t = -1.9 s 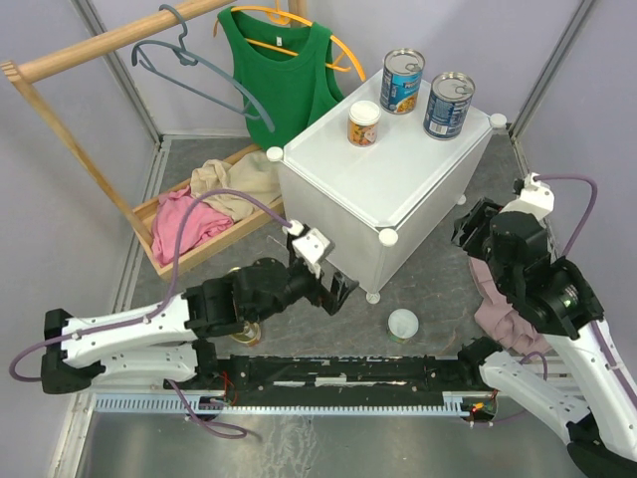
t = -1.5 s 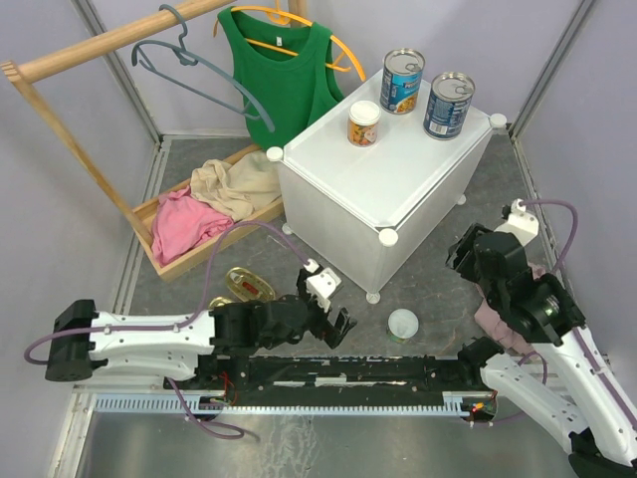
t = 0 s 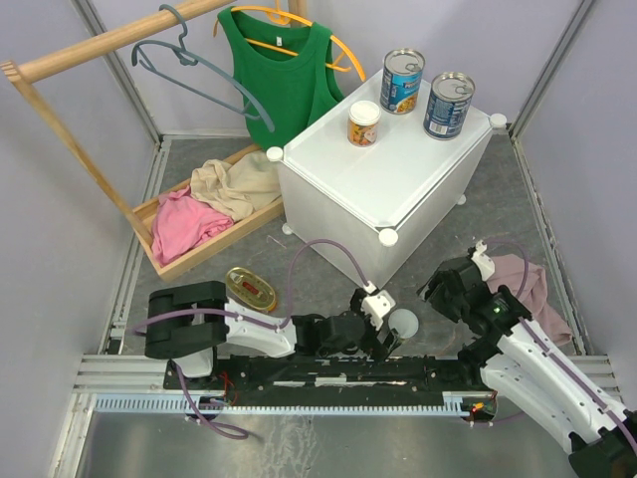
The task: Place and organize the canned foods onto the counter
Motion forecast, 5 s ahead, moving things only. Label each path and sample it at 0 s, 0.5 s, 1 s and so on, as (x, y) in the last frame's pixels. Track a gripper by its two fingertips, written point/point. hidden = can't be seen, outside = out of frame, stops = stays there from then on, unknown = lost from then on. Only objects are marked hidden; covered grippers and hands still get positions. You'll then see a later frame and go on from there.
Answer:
small green can with white lid: (402, 326) (402, 326) (402, 326) (402, 326) (403, 326) (403, 326) (402, 331) (401, 343) (402, 332) (412, 285) hidden
robot's left gripper: (379, 314)/(400, 341) (386, 315)/(407, 342) (395, 313)/(416, 342) (394, 313)/(415, 341) (397, 312)/(417, 339) (401, 313)/(418, 336) (399, 317)/(416, 340) (400, 334)/(414, 361) (393, 328)/(410, 360) (407, 263)/(436, 294) (406, 169)/(438, 190)
robot's right gripper: (418, 293)/(437, 304) (415, 297)/(432, 308) (413, 300)/(430, 311) (412, 302)/(429, 313) (412, 302)/(429, 312) (414, 303)/(431, 313) (420, 300)/(436, 311) (426, 295)/(442, 307) (429, 292)/(445, 304) (431, 287)/(446, 299) (429, 280)/(444, 292)

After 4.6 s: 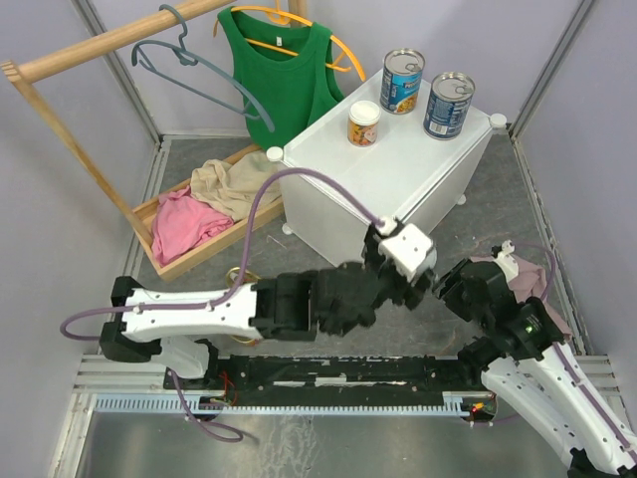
small green can with white lid: (416, 265) hidden hidden hidden hidden hidden (411, 151) stops
robot's left gripper: (405, 238)/(435, 265) (410, 158)/(441, 178) (408, 145)/(436, 161) (403, 137)/(431, 152) (401, 137)/(429, 153) (401, 137)/(429, 152) (402, 134)/(433, 151) (402, 135)/(436, 153) (399, 134)/(434, 151) (397, 124)/(434, 141) (368, 137)/(408, 156)
robot's right gripper: (430, 285)/(446, 297) (428, 278)/(444, 290) (427, 274)/(443, 286) (425, 271)/(441, 282) (422, 268)/(438, 279) (422, 268)/(438, 279) (422, 268)/(438, 279) (422, 268)/(439, 279) (423, 269)/(440, 279) (425, 270)/(441, 281) (433, 272)/(450, 282)

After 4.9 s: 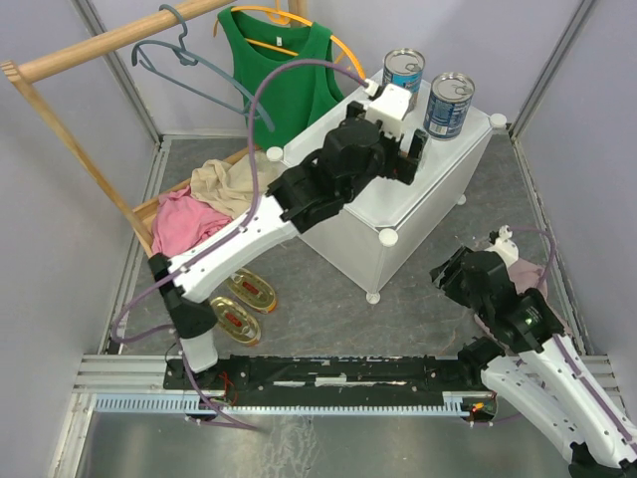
robot's left gripper: (379, 132)/(419, 150) (299, 172)/(340, 186) (271, 199)/(311, 208) (250, 211)/(290, 214) (222, 210)/(263, 207) (196, 208)/(237, 200) (191, 209)/(231, 201) stops
robot's right gripper: (431, 272)/(448, 282) (437, 281)/(453, 286) (457, 237)/(475, 241) (397, 168)/(415, 168) (293, 219)/(313, 207) (271, 282)/(296, 260) (263, 302)/(286, 275) (261, 309)/(282, 281) (259, 307)/(279, 280) (258, 306)/(277, 280) (256, 304)/(272, 282)

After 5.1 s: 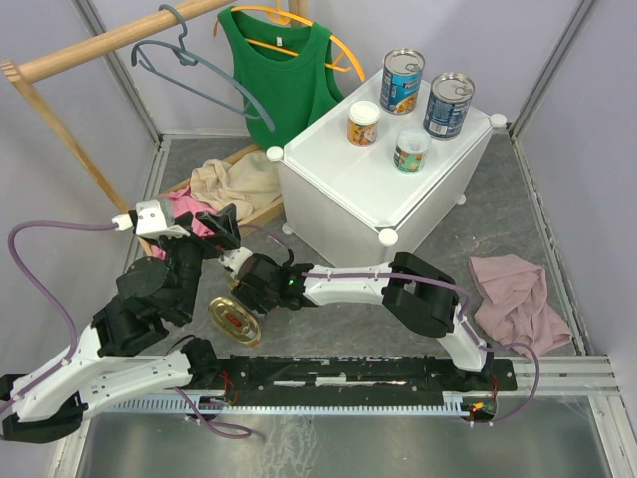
oval gold tin with red label: (251, 289) (253, 289) (258, 290) (262, 291) (269, 293) (277, 296) (284, 298) (289, 301) (296, 301) (299, 283) (306, 269)
robot's left gripper: (194, 212)/(233, 204) (192, 213)/(231, 206) (189, 216)/(228, 209) (189, 218)/(228, 211) (189, 219)/(228, 212) (194, 223)/(232, 216) (211, 237)/(247, 231) (230, 247)/(262, 241) (243, 259)/(270, 251) (245, 267)/(273, 260) (235, 262)/(260, 252)
robot's right gripper: (256, 303)/(271, 283) (256, 303)/(272, 283) (263, 302)/(279, 282) (263, 301)/(279, 280) (268, 303)/(285, 283) (276, 306)/(294, 285) (279, 308)/(296, 287) (287, 315)/(304, 294) (294, 314)/(311, 292) (294, 300)/(314, 278) (303, 285)/(325, 260)

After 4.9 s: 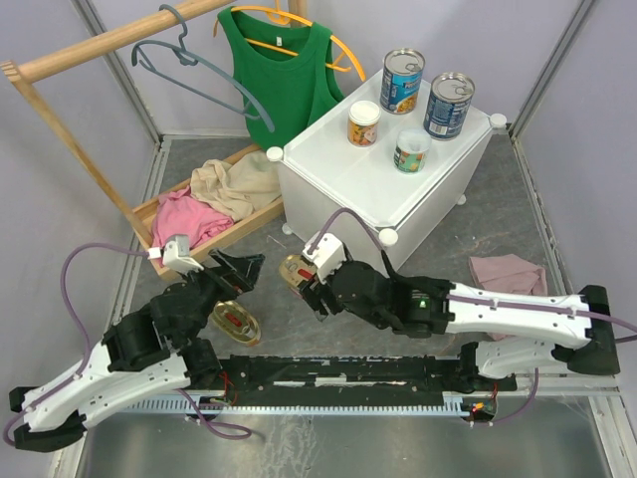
oval gold tin with red label: (306, 278) (307, 243) (305, 214) (314, 169) (315, 159) (320, 148) (319, 144) (318, 145) (318, 147) stops
robot's left gripper: (237, 264)/(262, 255) (234, 257)/(258, 246) (233, 255)/(258, 244) (236, 252)/(263, 243) (239, 249)/(267, 241) (248, 247)/(276, 239) (250, 246)/(280, 239) stops
robot's right gripper: (303, 292)/(324, 269) (303, 259)/(329, 234) (300, 229)/(329, 205) (305, 181)/(336, 165) (307, 167)/(336, 153) (315, 154)/(343, 142) (314, 157)/(340, 144) (313, 161)/(338, 146) (315, 165)/(338, 148) stops

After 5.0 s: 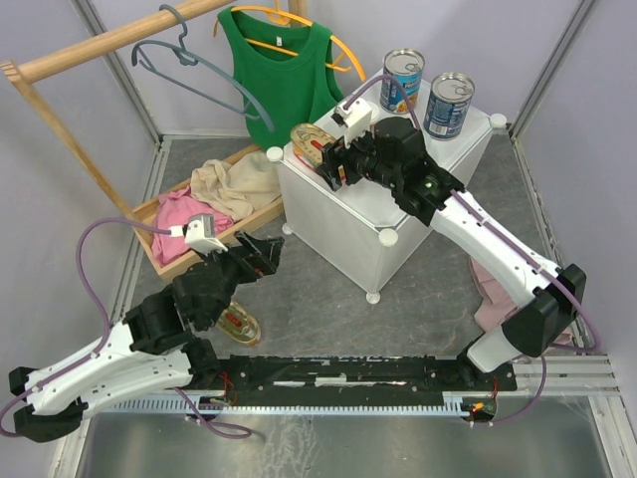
robot's left gripper: (252, 245)/(281, 238) (251, 245)/(279, 237) (250, 245)/(279, 237) (249, 245)/(277, 237) (249, 246)/(278, 239) (246, 246)/(274, 238) (235, 247)/(263, 238) (209, 238)/(235, 226) (188, 235)/(214, 222) (182, 234)/(208, 220) (181, 233)/(207, 219)
robot's right gripper: (317, 168)/(338, 150) (314, 168)/(335, 149) (313, 168)/(335, 149) (313, 173)/(338, 151) (317, 173)/(343, 151) (323, 174)/(350, 151) (310, 196)/(336, 168) (282, 264)/(303, 232) (249, 315)/(268, 283) (238, 335)/(257, 304) (231, 342)/(250, 313)

